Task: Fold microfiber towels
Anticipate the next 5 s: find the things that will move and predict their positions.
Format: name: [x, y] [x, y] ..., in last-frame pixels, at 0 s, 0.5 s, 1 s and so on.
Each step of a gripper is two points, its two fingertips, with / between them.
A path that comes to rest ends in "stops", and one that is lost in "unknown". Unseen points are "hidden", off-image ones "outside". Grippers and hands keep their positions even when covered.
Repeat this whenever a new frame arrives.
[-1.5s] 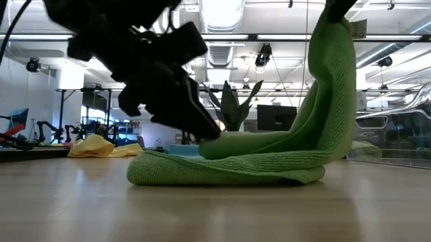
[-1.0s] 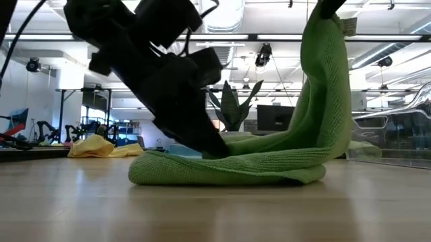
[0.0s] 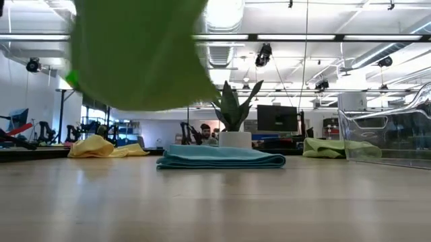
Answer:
green microfiber towel: [141, 27] [180, 24] [219, 20] [210, 85] [212, 99] [220, 38] [213, 41] [204, 131] [203, 151] [205, 161] [206, 158]
robot's left gripper: outside outside outside [140, 88]/[140, 88] [163, 17]/[163, 17] outside [146, 53]/[146, 53] [138, 98]/[138, 98] [136, 91]/[136, 91] [116, 133]/[116, 133] [117, 117]/[117, 117]
robot's right gripper: outside outside outside [258, 51]/[258, 51] outside outside [273, 43]/[273, 43] [287, 68]/[287, 68] [310, 68]/[310, 68] [313, 126]/[313, 126] [330, 82]/[330, 82]

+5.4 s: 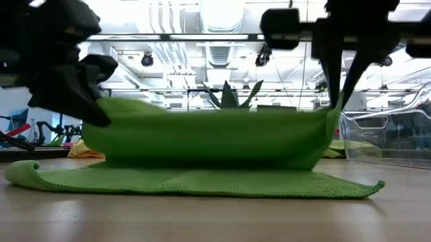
green microfiber towel: [207, 161] [209, 169] [208, 169] [207, 169] [205, 169] [197, 166] [195, 165] [194, 165] [195, 165] [198, 165] [199, 166]
robot's left gripper: [110, 125]/[110, 125] [101, 125]/[88, 127] [112, 139]/[111, 134] [111, 161]/[121, 149] [115, 140]/[115, 139] [118, 111]/[118, 111] [108, 111]/[108, 111] [109, 112]/[109, 112] [117, 113]/[117, 113] [118, 111]/[118, 111] [108, 111]/[108, 111]
robot's right gripper: [336, 113]/[336, 113] [344, 115]/[316, 111] [339, 77]/[303, 83] [340, 76]/[309, 83] [352, 75]/[320, 81] [344, 41]/[332, 49] [366, 80]/[357, 100] [343, 109]/[346, 126] [299, 141]/[282, 133] [303, 161]/[297, 141] [321, 146]/[317, 142]

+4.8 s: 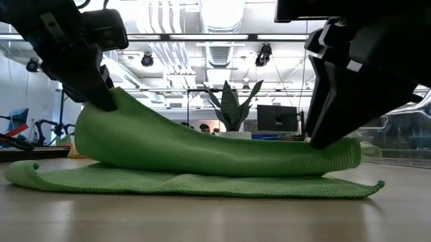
green microfiber towel: [199, 165] [199, 167] [198, 169] [198, 171] [197, 166] [196, 161] [194, 154] [192, 145] [189, 136] stops
robot's left gripper: [115, 111]/[115, 111] [108, 111]/[107, 111] [65, 113]/[65, 113] [54, 146]/[48, 144] [54, 146]/[35, 138] [65, 138]/[61, 137] [133, 75]/[133, 75] [135, 63]/[135, 63] [133, 72]/[133, 72] [140, 64]/[140, 64] [134, 76]/[134, 76]
robot's right gripper: [314, 144]/[308, 132] [324, 150]/[324, 150] [324, 120]/[324, 120] [330, 153]/[326, 152] [366, 187]/[344, 176] [344, 151]/[343, 151] [272, 89]/[272, 89] [258, 97]/[258, 97] [255, 84]/[255, 84] [260, 83]/[260, 83] [276, 88]/[276, 88]

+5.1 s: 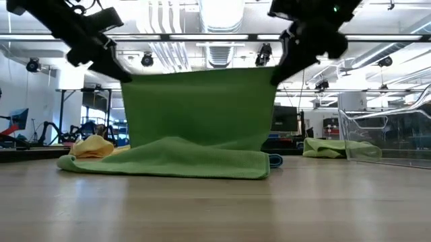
green microfiber towel: [189, 133] [183, 143] [178, 156] [175, 156] [173, 157] [172, 158] [171, 158] [168, 158] [164, 159] [163, 160] [161, 163]
robot's left gripper: [129, 81]/[129, 81] [107, 105]/[107, 105] [89, 141]/[89, 141] [72, 147]/[72, 147] [66, 149]/[66, 149] [66, 149]/[66, 149] [66, 142]/[66, 142] [59, 155]/[59, 155] [46, 155]/[35, 153] [64, 137]/[50, 129] [117, 153]/[108, 150]
robot's right gripper: [271, 85]/[271, 85] [271, 123]/[271, 123] [261, 151]/[261, 151] [262, 154]/[262, 154] [260, 164]/[256, 162] [256, 162]/[254, 162] [258, 152]/[258, 152] [261, 175]/[261, 175] [247, 135]/[243, 132] [221, 184]/[219, 177] [263, 163]/[256, 161]

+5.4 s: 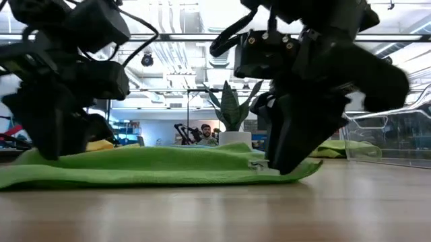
green microfiber towel: [159, 167] [165, 180] [165, 180] [168, 179] [170, 177] [172, 176] [172, 176] [173, 175] stops
robot's left gripper: [58, 189]/[37, 184] [72, 110]/[50, 90] [104, 117]/[93, 109] [59, 100]/[27, 83] [61, 141]/outside [43, 168]/outside [24, 178]/outside [22, 178]/outside [31, 171]/outside [13, 201]/outside [24, 239]/outside
robot's right gripper: [283, 185]/[275, 182] [294, 150]/[282, 149] [245, 178]/[237, 173] [295, 146]/[278, 141] [417, 180]/[391, 173] [383, 162]/[365, 156] [387, 164]/[362, 156] [378, 170]/[363, 165] [345, 148]/[345, 148] [302, 129]/[302, 129] [303, 130]/[303, 130]

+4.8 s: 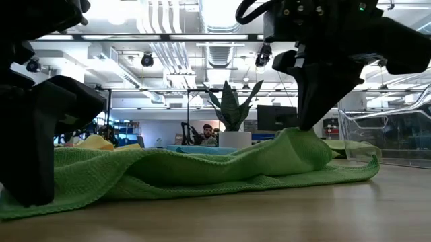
green microfiber towel: [175, 173] [175, 173] [183, 165] [190, 156] [185, 143] [180, 122] [185, 89] [187, 114] [188, 140] [190, 163] [192, 167]
robot's left gripper: [40, 215]/outside outside [98, 86]/[98, 86] [125, 81]/[125, 81] [122, 62]/[122, 62] outside outside [111, 40]/[111, 40] [95, 56]/[95, 56] [81, 93]/[81, 93] [40, 108]/[40, 108]
robot's right gripper: [302, 129]/[302, 129] [301, 120]/[301, 120] [283, 101]/[283, 101] [255, 92]/[255, 92] [238, 78]/[238, 78] outside outside [269, 57]/[269, 57] [273, 95]/[273, 95] [323, 102]/[323, 102] [344, 115]/[344, 115]

